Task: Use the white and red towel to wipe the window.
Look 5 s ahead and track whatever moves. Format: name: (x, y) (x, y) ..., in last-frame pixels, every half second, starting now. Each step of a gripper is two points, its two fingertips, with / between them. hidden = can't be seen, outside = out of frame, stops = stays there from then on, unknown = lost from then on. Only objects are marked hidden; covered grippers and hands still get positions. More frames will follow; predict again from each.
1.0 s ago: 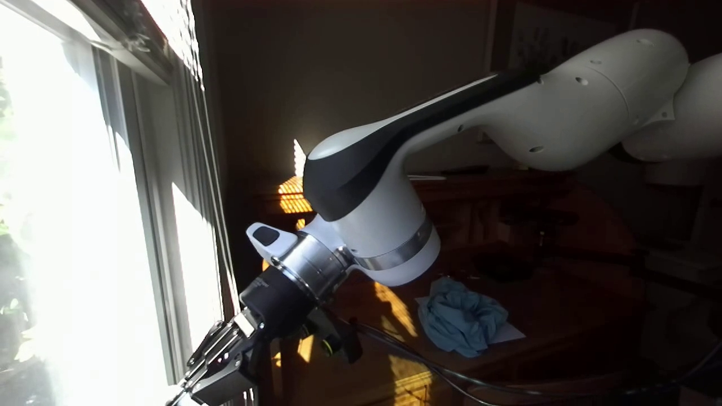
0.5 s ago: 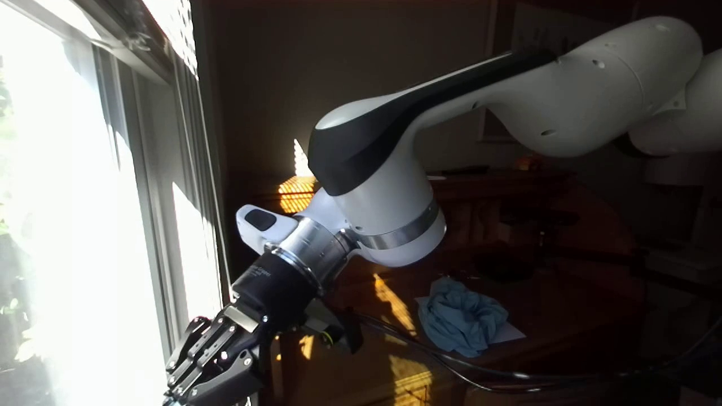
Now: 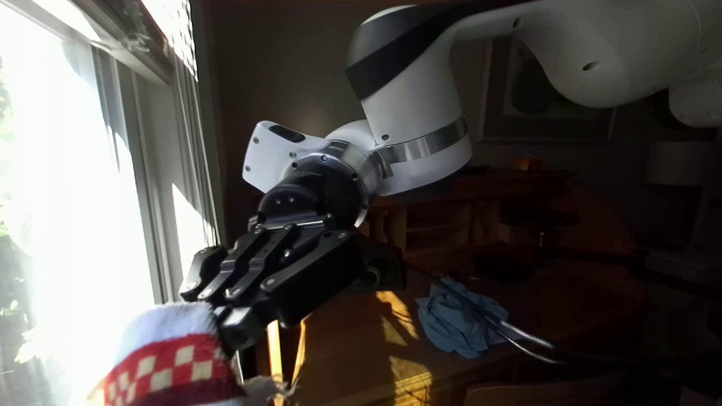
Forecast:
white and red towel: (173, 370) (270, 353) (330, 342) (366, 346) (397, 349) (390, 349) (384, 347) (383, 341) (380, 334) (371, 326) (369, 331)
gripper: (162, 394)/(175, 396) (267, 315)/(276, 314) (329, 271)/(335, 269) (390, 284)/(393, 283) (402, 276)/(404, 276) (400, 280)/(401, 281) (393, 284)/(393, 284) (393, 287)/(393, 288) (382, 273)/(381, 273) (370, 269)/(368, 270) (370, 273)/(368, 273)

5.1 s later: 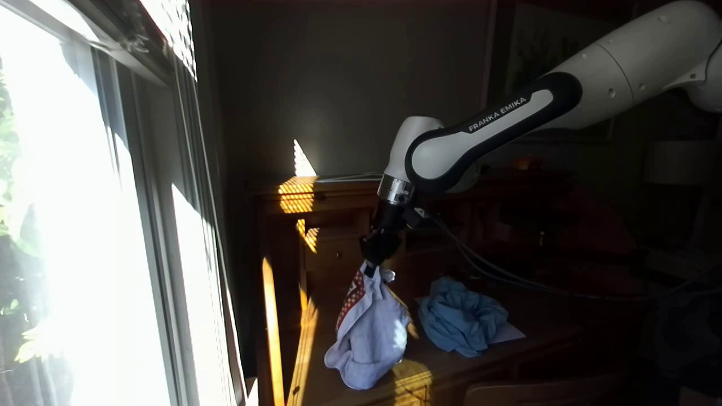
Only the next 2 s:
white and red towel: (369, 332) (369, 344) (367, 351) (367, 355) (368, 359)
gripper: (371, 275)/(369, 275) (376, 289)/(374, 290) (371, 303)/(368, 303) (371, 324)/(369, 325) (375, 317)/(363, 321)

